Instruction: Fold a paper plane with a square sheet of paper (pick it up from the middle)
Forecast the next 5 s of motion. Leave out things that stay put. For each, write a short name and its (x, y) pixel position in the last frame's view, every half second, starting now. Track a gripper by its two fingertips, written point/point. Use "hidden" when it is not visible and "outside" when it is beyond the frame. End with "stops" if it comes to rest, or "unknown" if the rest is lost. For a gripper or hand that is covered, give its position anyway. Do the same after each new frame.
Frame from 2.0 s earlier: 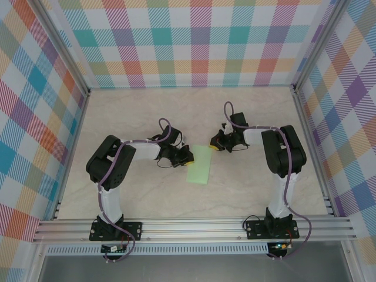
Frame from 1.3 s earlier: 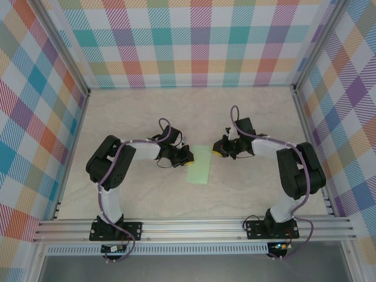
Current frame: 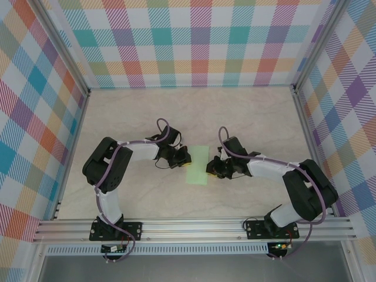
robot's left gripper: (191, 163)/(191, 163) (181, 159)/(187, 155) (181, 162)/(187, 158) (182, 164)/(188, 160) (183, 166)/(190, 162) (186, 166)/(192, 162) (190, 165)/(193, 163) (190, 164)/(193, 163) (190, 163)/(193, 161) stops
robot's right gripper: (206, 172)/(208, 173) (205, 161)/(210, 164) (202, 163)/(208, 166) (202, 162)/(207, 165) (202, 163)/(208, 166) (202, 163)/(208, 166) (202, 163)/(208, 166) (203, 163)/(210, 166) (194, 177)/(204, 176) (186, 183)/(198, 178) (186, 183)/(197, 177)

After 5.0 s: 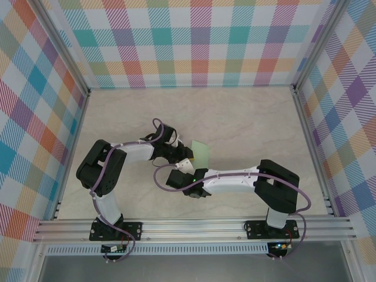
robot's left gripper: (192, 161)/(195, 159) (192, 161)/(195, 159) (191, 162)/(194, 160) (192, 161)/(195, 159) (193, 160)/(195, 159) (193, 161)/(194, 159) (193, 161)/(194, 160) (193, 161)/(194, 160) (189, 162)/(192, 160) (178, 160)/(183, 157) (179, 164)/(184, 160)
robot's right gripper: (187, 183)/(198, 176) (190, 179)/(199, 175) (191, 179)/(200, 174) (191, 177)/(196, 174) (183, 180)/(194, 173) (184, 183)/(195, 175) (190, 178)/(197, 174) (194, 176)/(196, 175) (196, 176)/(196, 176) (199, 173)/(199, 173) (199, 170)/(200, 170)

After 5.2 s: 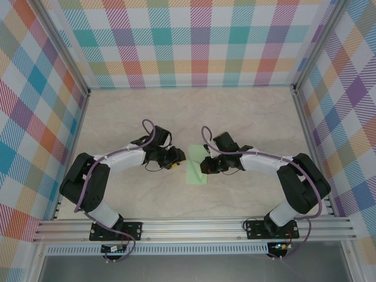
robot's left gripper: (180, 164)/(185, 161) (184, 166)/(189, 163) (186, 168)/(191, 166) (189, 166)/(193, 164) (193, 164)/(196, 162) (197, 163)/(199, 162) (199, 164)/(200, 163) (198, 167)/(200, 166) stops
robot's right gripper: (201, 170)/(202, 170) (203, 169)/(204, 169) (205, 169)/(206, 169) (205, 169)/(206, 169) (204, 168)/(205, 168) (205, 168)/(206, 168) (205, 168)/(206, 168) (205, 168)/(206, 168) (202, 168)/(207, 167) (206, 169)/(208, 169) (198, 178)/(199, 178)

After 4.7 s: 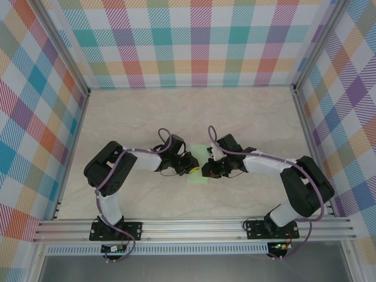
robot's right gripper: (201, 175)/(202, 175) (197, 176)/(198, 177) (199, 177)/(200, 177) (202, 178)/(203, 178) (202, 178)/(203, 179) (205, 182)/(206, 182) (206, 182)/(207, 182) (208, 182)/(208, 182) (210, 181)/(211, 182) (205, 177)/(206, 178) (206, 180)/(207, 180)

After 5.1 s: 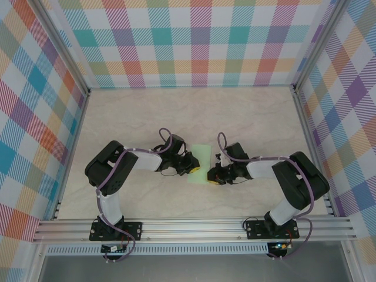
robot's left gripper: (199, 168)/(200, 168) (199, 168)/(200, 168) (199, 168)/(201, 167) (201, 166)/(204, 164) (202, 172)/(204, 171) (197, 170)/(199, 169) (193, 166)/(195, 164) (192, 165)/(194, 163) (193, 165)/(194, 163) (191, 163)/(193, 162) (190, 161)/(192, 159)
robot's right gripper: (206, 180)/(208, 180) (203, 178)/(203, 179) (204, 182)/(204, 182) (204, 182)/(204, 182) (204, 182)/(204, 182) (204, 182)/(204, 182) (204, 182)/(204, 182) (204, 174)/(204, 174) (197, 172)/(197, 172) stops

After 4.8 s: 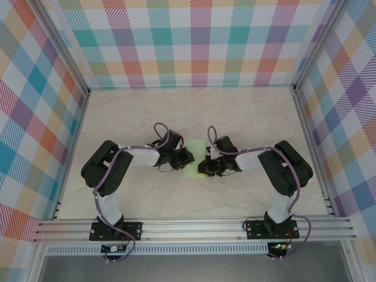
robot's left gripper: (191, 162)/(193, 160) (185, 157)/(187, 155) (182, 150)/(184, 148) (193, 161)/(195, 159) stops
robot's right gripper: (197, 173)/(197, 173) (197, 173)/(197, 173) (197, 173)/(197, 173) (197, 173)/(197, 173) (196, 169)/(196, 169) (196, 169)/(196, 169) (203, 176)/(203, 176) (201, 171)/(201, 171) (200, 174)/(200, 174) (207, 179)/(209, 179) (202, 161)/(207, 164)

